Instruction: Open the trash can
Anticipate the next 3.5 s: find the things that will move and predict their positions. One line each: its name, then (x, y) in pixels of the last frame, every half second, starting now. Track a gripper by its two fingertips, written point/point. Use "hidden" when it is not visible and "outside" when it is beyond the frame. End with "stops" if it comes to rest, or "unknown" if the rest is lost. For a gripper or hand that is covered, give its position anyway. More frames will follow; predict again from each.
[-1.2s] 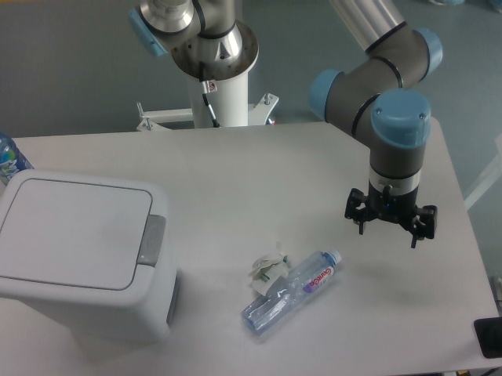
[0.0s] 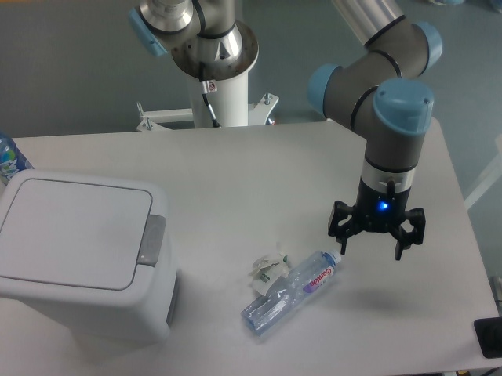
white trash can lid: (74, 233) (74, 233) (74, 233) (74, 233) (52, 222) (8, 203) (6, 207) (6, 207)
gripper: (392, 251)/(342, 247) (370, 260)/(315, 258) (294, 265)/(235, 262) (227, 248)/(166, 238) (217, 258)/(159, 248) (217, 255)/(158, 245) (290, 245)/(229, 241) (393, 232)/(338, 231)

